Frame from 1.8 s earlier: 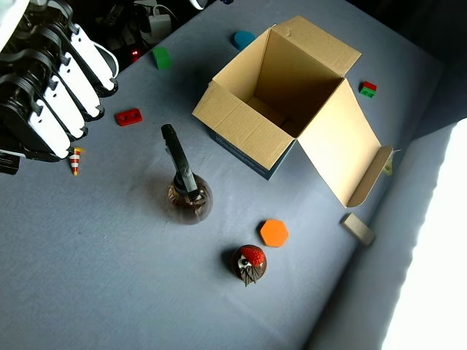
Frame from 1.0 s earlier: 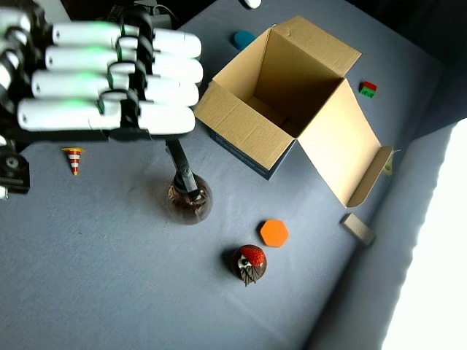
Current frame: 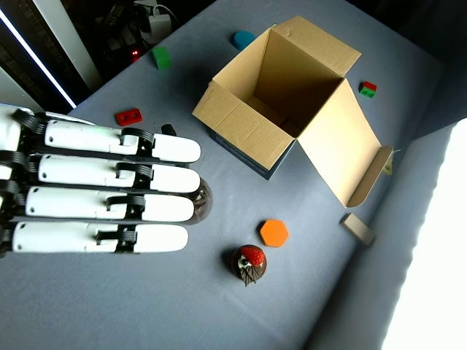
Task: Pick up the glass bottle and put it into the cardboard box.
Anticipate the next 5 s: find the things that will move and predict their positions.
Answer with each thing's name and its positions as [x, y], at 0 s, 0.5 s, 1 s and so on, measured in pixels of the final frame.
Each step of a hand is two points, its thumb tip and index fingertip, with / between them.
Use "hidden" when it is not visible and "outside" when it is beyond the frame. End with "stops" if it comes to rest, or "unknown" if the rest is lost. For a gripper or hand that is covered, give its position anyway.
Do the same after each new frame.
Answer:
left robot hand: [98, 133]/[198, 151] [93, 155]/[190, 208] [94, 153]/[196, 155] [104, 142]/[193, 118] [129, 144]/[212, 119] [146, 157]/[227, 137] [153, 168]/[229, 152] [156, 167]/[228, 150] [153, 165]/[220, 145] stops
right robot hand: outside [117, 0]/[187, 17] [116, 6]/[186, 25] [116, 12]/[185, 32] [118, 19]/[187, 40] [126, 27]/[192, 47] [133, 35]/[197, 52] [129, 42]/[197, 57] [124, 47]/[193, 62] [124, 52]/[192, 67] [124, 56]/[191, 72]

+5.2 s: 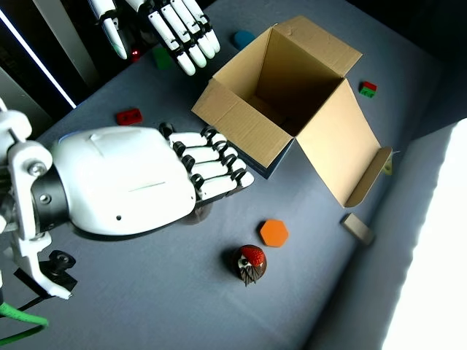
brown glass spray bottle: [185, 185] [185, 185] [184, 185] [183, 185] [182, 185] [182, 185] [181, 189] [181, 192] [180, 194] hidden hidden
left robot hand: [158, 159]/[225, 141] [160, 161]/[223, 142] [159, 162]/[223, 144] [161, 165]/[226, 146] [161, 166]/[226, 148] [161, 166]/[225, 150] [164, 167]/[218, 153] [166, 167]/[211, 156] [162, 162]/[203, 149] [146, 148]/[193, 128] [130, 133]/[183, 107]

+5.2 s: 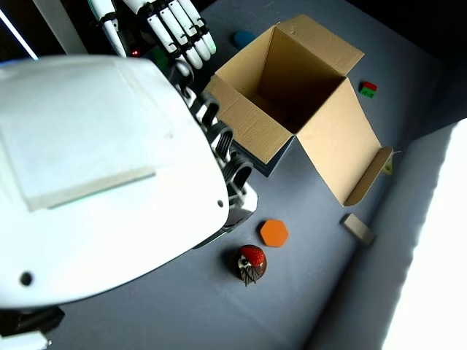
brown glass spray bottle: hidden hidden [179, 171] [216, 145] [263, 112] [272, 71] [268, 66] [262, 64] [260, 65] [265, 57] [274, 50]
left robot hand: [124, 128]/[179, 98] [131, 103]/[194, 74] [137, 78]/[209, 49] [179, 58]/[239, 29] [230, 40]/[274, 11] [257, 0]/[296, 0] [252, 1]/[288, 0] [244, 4]/[279, 0] [243, 8]/[278, 0] [241, 9]/[275, 0] [250, 9]/[282, 0]

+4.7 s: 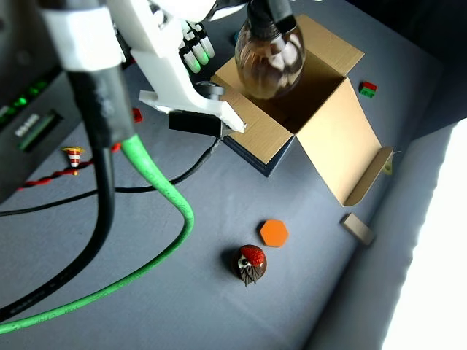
brown glass spray bottle: [269, 46] [277, 53] [282, 58] [283, 60] [282, 70] [280, 81] [279, 90] [278, 99] [277, 104] [274, 104] hidden
left robot hand: [245, 0]/[279, 0] [253, 15]/[285, 0] [260, 25]/[289, 2] [265, 28]/[292, 7] [270, 40]/[296, 21] [273, 55]/[300, 37] [272, 57]/[308, 38] [269, 42]/[320, 19] [261, 31]/[325, 6] [236, 41]/[306, 21] [194, 59]/[251, 56]
right robot hand: [123, 62]/[186, 79] [127, 63]/[191, 80] [131, 64]/[195, 80] [133, 65]/[197, 81] outside outside outside outside outside [117, 47]/[180, 61] [108, 23]/[169, 36]

